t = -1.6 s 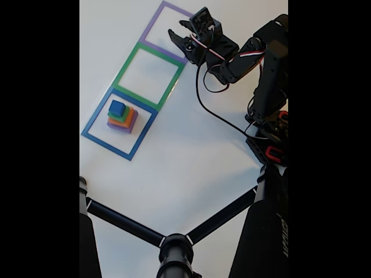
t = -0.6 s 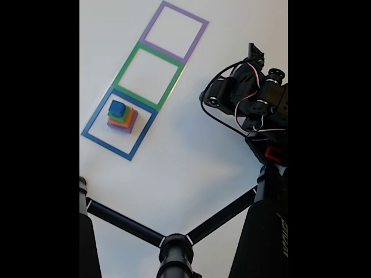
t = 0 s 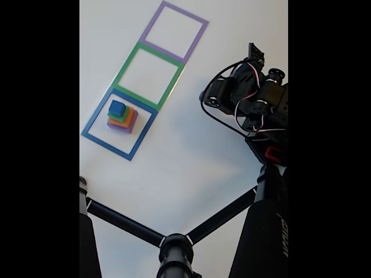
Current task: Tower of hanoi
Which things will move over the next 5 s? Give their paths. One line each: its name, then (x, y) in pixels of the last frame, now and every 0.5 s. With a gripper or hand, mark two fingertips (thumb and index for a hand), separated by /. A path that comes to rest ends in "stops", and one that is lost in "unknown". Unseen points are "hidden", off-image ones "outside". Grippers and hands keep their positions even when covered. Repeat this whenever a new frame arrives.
small blue cube: (117, 109) (117, 109) (117, 109) (117, 109) (117, 109) (117, 108) (161, 24) (174, 10) stops
green cube: (119, 113) (119, 113) (119, 113) (119, 113) (119, 113) (118, 112) (161, 30) (173, 17) stops
orange block: (121, 116) (121, 116) (121, 116) (121, 116) (121, 116) (120, 116) (162, 37) (174, 24) stops
large purple block: (122, 120) (122, 120) (122, 120) (122, 120) (122, 120) (121, 119) (162, 42) (173, 31) stops
human hand: outside outside outside outside (145, 109)/(99, 94) (138, 120)/(106, 109) (177, 46)/(150, 33) (187, 35)/(162, 20) outside outside outside

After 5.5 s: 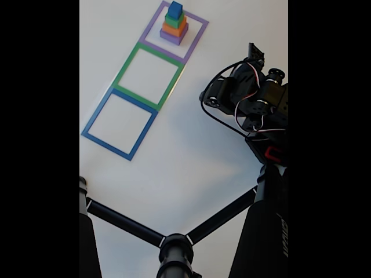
black robot gripper: (201, 97)/(203, 98) (200, 98)/(202, 99) (198, 90)/(200, 91) (195, 55)/(198, 55) (198, 19)/(203, 14) (194, 15)/(206, 5) (181, 22)/(207, 3) (173, 20)/(207, 0) (168, 20)/(200, 0) (164, 22)/(193, 1) (160, 23)/(186, 3)

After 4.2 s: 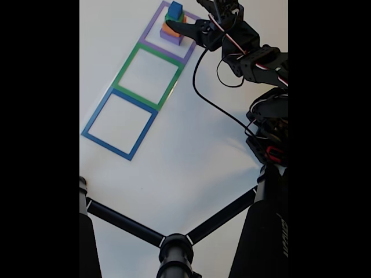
small blue cube: (175, 10) (174, 10) (174, 11) (173, 11) (171, 12) (172, 9) (182, 8) (183, 23) (176, 41) (163, 54) (157, 62)
black robot gripper: (166, 22)/(197, 0) (162, 23)/(190, 2) (159, 23)/(183, 3) (157, 22)/(177, 5) (164, 15)/(175, 5) (164, 13)/(175, 3) (173, 14)/(186, 2) (175, 31)/(188, 16) (169, 50)/(181, 33) (157, 61)/(167, 46) (152, 67)/(161, 54)

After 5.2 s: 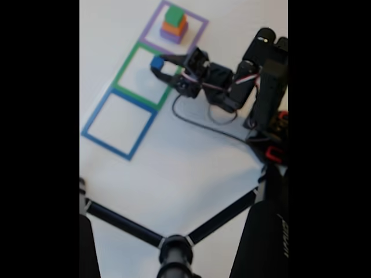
small blue cube: (157, 63) (154, 69) (152, 74) stops
black robot gripper: (152, 68)/(161, 56) (148, 76)/(157, 61) (143, 83)/(154, 67) (143, 72)/(154, 54) (156, 51)/(164, 37) (193, 26)/(199, 18) (211, 19)/(224, 8) (188, 24)/(214, 3) (172, 21)/(208, 0) (166, 18)/(199, 0) (157, 27)/(188, 1)

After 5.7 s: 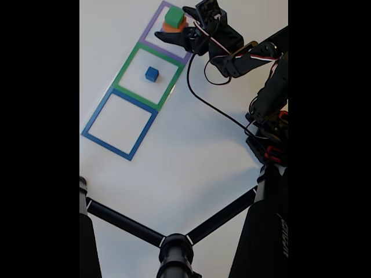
green cube: (174, 17) (174, 17) (174, 17) (171, 14) (171, 16) (172, 30) (170, 56) (156, 81) (135, 102) (128, 110) (127, 115)
black robot gripper: (155, 34)/(183, 8) (159, 28)/(182, 9) (164, 22)/(181, 10) (163, 19)/(178, 7) (163, 23)/(178, 7) (165, 40)/(179, 18) (164, 68)/(174, 42) (152, 92)/(159, 67) (131, 111)/(136, 91) (126, 119)/(129, 100) (124, 125)/(127, 104)

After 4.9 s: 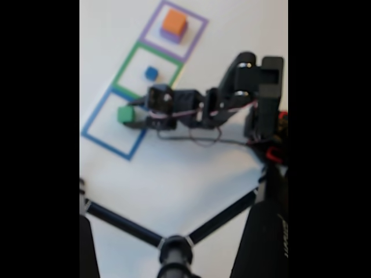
black robot gripper: (124, 123)/(127, 104) (123, 137)/(125, 106) (148, 100)/(151, 78) (173, 63)/(177, 50) (174, 54)/(182, 40) (160, 64)/(173, 41) (146, 74)/(165, 42) (143, 81)/(161, 50) (141, 88)/(156, 57) (142, 87)/(154, 61) (144, 81)/(154, 63)

